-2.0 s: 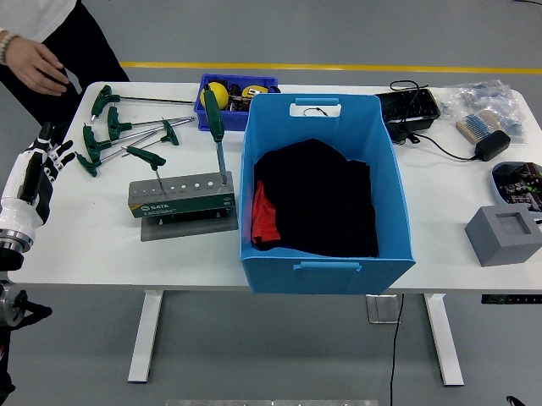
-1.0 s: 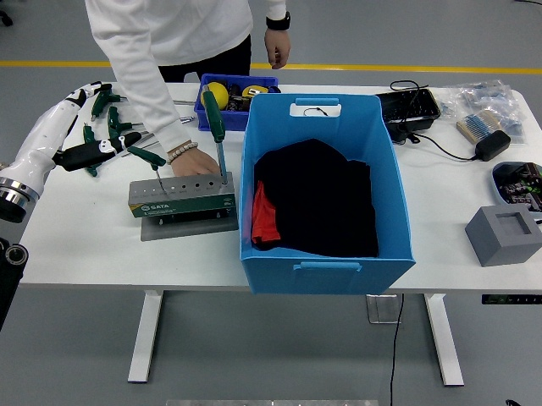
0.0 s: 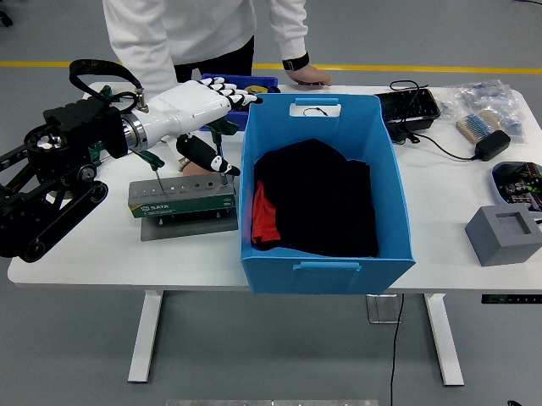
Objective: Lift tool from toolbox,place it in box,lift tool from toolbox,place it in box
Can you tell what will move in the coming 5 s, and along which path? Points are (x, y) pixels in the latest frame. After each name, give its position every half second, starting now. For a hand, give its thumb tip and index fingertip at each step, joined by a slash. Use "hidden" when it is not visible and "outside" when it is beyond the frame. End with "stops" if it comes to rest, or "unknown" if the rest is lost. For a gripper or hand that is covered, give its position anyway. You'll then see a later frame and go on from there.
large green T-handle hex key: (218, 143) (218, 143) (218, 143) (219, 143) (220, 145) (223, 142) (226, 132) (228, 111) (256, 92) (313, 127) (331, 177)
white and black robot hand: (240, 173)/(263, 101) (233, 159)/(235, 103) (236, 157)/(225, 113) (239, 158)/(222, 115) (241, 157)/(221, 117) (244, 149)/(224, 111) (241, 128)/(227, 91) (240, 99)/(230, 62) (267, 78)/(259, 37) (328, 114)/(321, 72) (347, 167)/(344, 129)
human hand on the left: (224, 172)/(219, 183) (233, 174)/(223, 183) (235, 175)/(224, 183) (235, 175)/(224, 183) (236, 175)/(224, 183) (236, 176)/(224, 183) (237, 175)/(225, 183) (237, 175)/(225, 183) (225, 170)/(217, 180) outside outside

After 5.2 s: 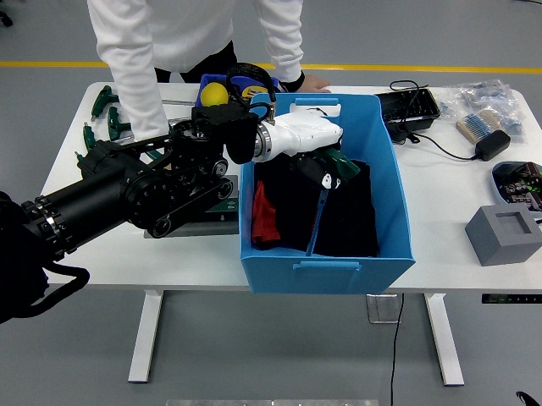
large green T-handle hex key: (325, 192) (327, 187) (314, 193) stops
white and black robot hand: (341, 184)/(340, 149) (358, 158)/(354, 124) (390, 129)/(386, 83) (295, 150)/(284, 115) (210, 169)/(189, 147) (197, 186)/(176, 162) (193, 192)/(173, 161) (195, 192)/(173, 161) (196, 192)/(174, 161) (196, 191)/(174, 161) (190, 194)/(170, 161)

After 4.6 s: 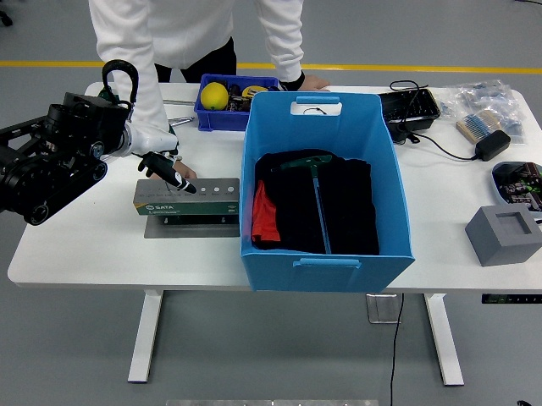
small green T-handle hex key: (162, 174) (158, 173) (169, 172) (173, 153) (180, 128) (230, 94) (298, 124) (314, 154) (312, 198) (312, 208) (312, 208)
white and black robot hand: (196, 191)/(174, 161) (188, 195)/(169, 161) (185, 191)/(181, 152) (191, 171)/(189, 134) (206, 140)/(193, 108) (259, 103)/(240, 72) (325, 139)/(310, 105) (327, 158)/(332, 122) (313, 166)/(334, 117) (292, 143)/(301, 89) (223, 98)/(220, 62)
human hand on the left: (197, 177)/(186, 184) (192, 181)/(180, 185) (195, 179)/(183, 184) (196, 180)/(185, 184) (190, 178)/(177, 182) (95, 90)/(79, 94) outside outside outside outside outside
human hand on the right: (299, 91)/(325, 91) (299, 91)/(325, 91) (299, 91)/(325, 91) (299, 91)/(325, 91) (299, 91)/(325, 91) (299, 91)/(326, 91) (259, 70)/(268, 74) (132, 38)/(143, 45) outside outside outside

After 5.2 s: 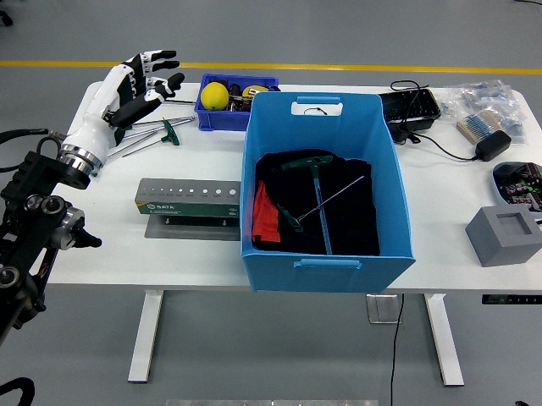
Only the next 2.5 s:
white and black robot hand: (183, 76)/(176, 53) (119, 96)/(129, 94) (114, 119)/(110, 121) (108, 113)/(109, 107) (87, 116)/(101, 108) (74, 113)/(94, 104)

